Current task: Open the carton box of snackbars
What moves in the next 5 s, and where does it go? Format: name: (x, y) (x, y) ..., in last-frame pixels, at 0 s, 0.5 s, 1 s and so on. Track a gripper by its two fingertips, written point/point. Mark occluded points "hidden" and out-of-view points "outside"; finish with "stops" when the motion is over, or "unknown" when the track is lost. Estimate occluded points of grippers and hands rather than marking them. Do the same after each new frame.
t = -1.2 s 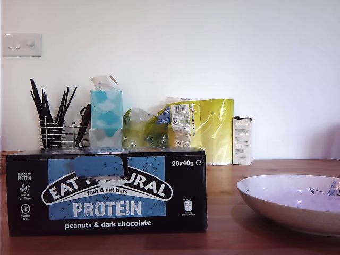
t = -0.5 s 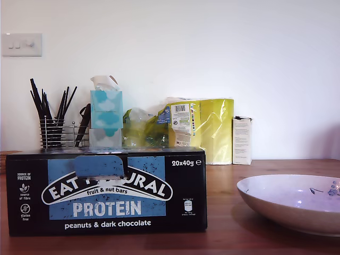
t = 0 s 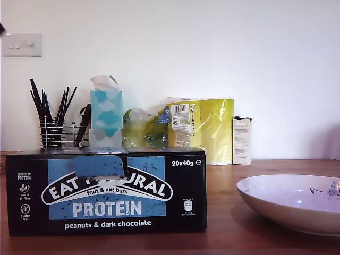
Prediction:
black and blue snack bar carton: (107, 191) (107, 191) (107, 191) (107, 191) (107, 191) (108, 188) (109, 183) (110, 178) stops
black robot gripper: (4, 32)/(6, 30) (40, 72)/(43, 65) (74, 101)/(77, 91) (99, 128)/(101, 116) (109, 149)/(110, 138) (114, 139)/(115, 129) (115, 107)/(117, 100) (115, 76)/(119, 72) (109, 81)/(113, 77) (98, 110)/(101, 105) (107, 142)/(110, 138)

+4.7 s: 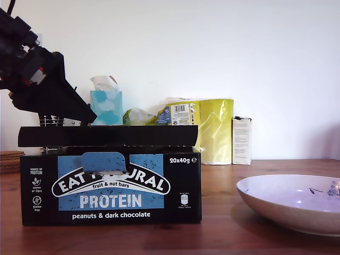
black and blue snack bar carton: (110, 176) (110, 176) (110, 173) (114, 157) (116, 148) (117, 150) (117, 163) (114, 179) (112, 186) (116, 169) (116, 171)
black robot gripper: (93, 121)/(97, 116) (116, 157)/(119, 152) (120, 158)/(122, 153) (127, 105)/(129, 101) (124, 83)/(126, 80) (137, 100)/(140, 97) (140, 117)/(143, 113) (136, 142)/(139, 139) (132, 155)/(135, 151) (137, 108)/(140, 105) (89, 91)/(93, 87)

